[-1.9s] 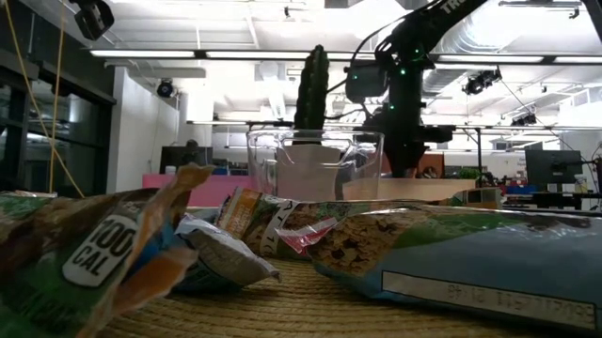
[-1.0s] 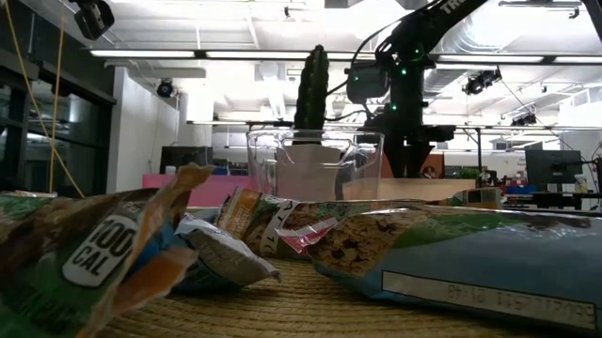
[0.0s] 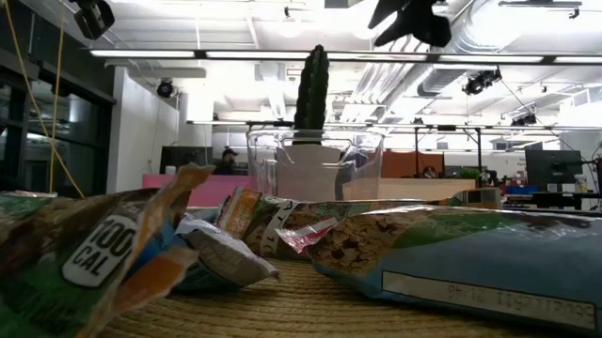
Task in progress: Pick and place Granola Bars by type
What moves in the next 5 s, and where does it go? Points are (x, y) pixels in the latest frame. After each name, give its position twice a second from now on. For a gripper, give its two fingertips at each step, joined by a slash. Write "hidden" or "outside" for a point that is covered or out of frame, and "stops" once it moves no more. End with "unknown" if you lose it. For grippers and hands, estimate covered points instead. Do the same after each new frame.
blue and purple granola bar: hidden hidden hidden hidden hidden hidden hidden hidden (306, 210) (283, 153) (236, 38)
robot's right gripper: (368, 31)/(375, 43) outside (395, 21)/(391, 51) (378, 102)/(369, 124) (368, 185)/(355, 188) (371, 239)/(356, 230) (368, 254)/(362, 246) (369, 252)/(366, 248) (364, 236)/(360, 234) (337, 182)/(335, 183) (266, 39)/(273, 46)

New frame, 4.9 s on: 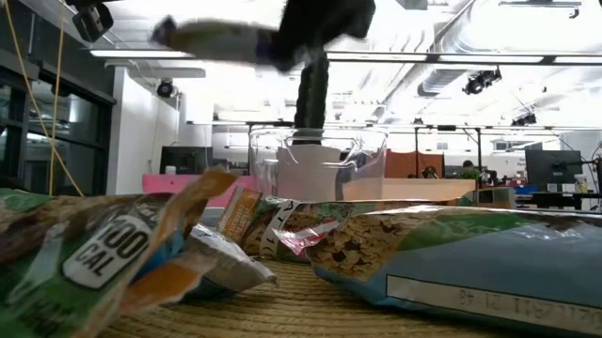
blue and purple granola bar: (229, 43) (268, 15) (289, 89) (311, 164) (315, 182) hidden hidden hidden hidden hidden hidden
robot's right gripper: (276, 62)/(281, 69) (284, 29)/(294, 34) (306, 102)/(316, 104) (304, 174)/(315, 177) (304, 177)/(320, 182) (301, 129)/(317, 136) (288, 5)/(300, 24) outside outside/(509, 30) (550, 81)/(549, 117) (545, 133)/(549, 173)

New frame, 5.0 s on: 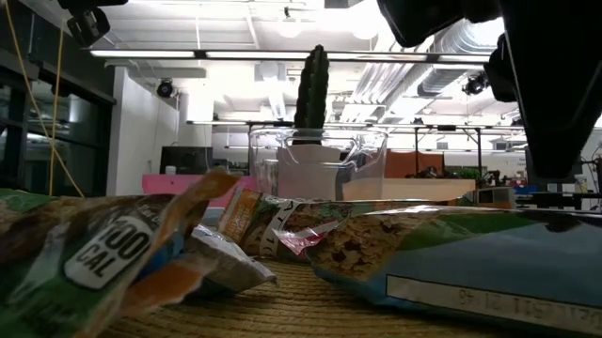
green and orange granola bar: (365, 226) (365, 226) (365, 226) (398, 206) (454, 172) (499, 145) hidden hidden hidden (406, 47) (402, 82)
robot's right gripper: (545, 133)/(549, 173) (580, 136)/(575, 181) (582, 223)/(577, 243) outside outside (491, 115)/(498, 128) outside outside outside/(350, 1) (406, 33)/(410, 34) (403, 97)/(407, 97)

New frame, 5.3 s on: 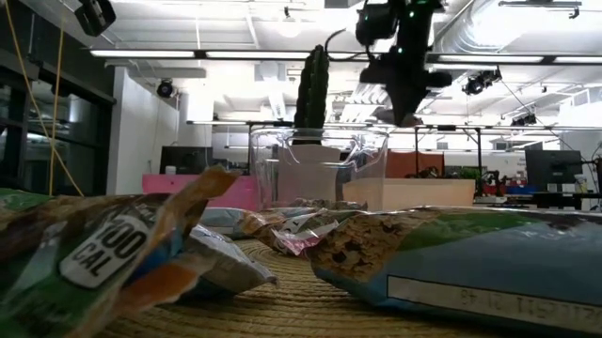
green and orange granola bar: (397, 116) (399, 123) (401, 129) (403, 132) hidden hidden hidden hidden hidden hidden hidden
robot's right gripper: (400, 125)/(403, 125) (400, 137)/(404, 137) (409, 137)/(413, 137) (409, 138)/(413, 138) (408, 139)/(414, 139) (407, 139)/(418, 139) (404, 109)/(414, 110) (384, 29)/(391, 39) outside outside outside

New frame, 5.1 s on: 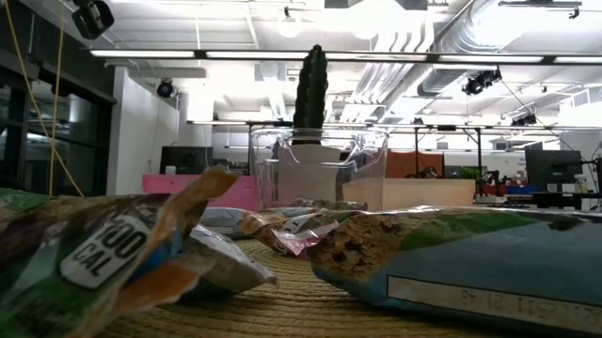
light blue granola bar with pink ends: (466, 264) (466, 264) (466, 264) (469, 262) (472, 260) (461, 264) (454, 265) (453, 254) (448, 121) (451, 14) hidden
robot's right gripper: outside outside outside outside outside outside outside outside (581, 114)/(550, 150) outside outside

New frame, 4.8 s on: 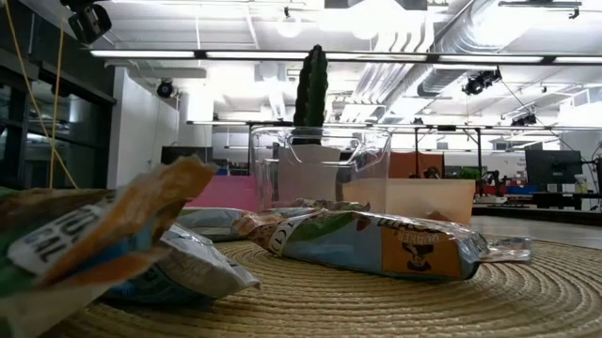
light blue granola bar with pink ends: hidden hidden hidden hidden hidden hidden hidden (388, 57) (388, 86) (399, 125) (418, 156)
robot's right gripper: outside outside outside outside outside outside outside (378, 27)/(385, 29) (389, 93)/(394, 93) (398, 131)/(403, 130) (418, 164)/(423, 163)

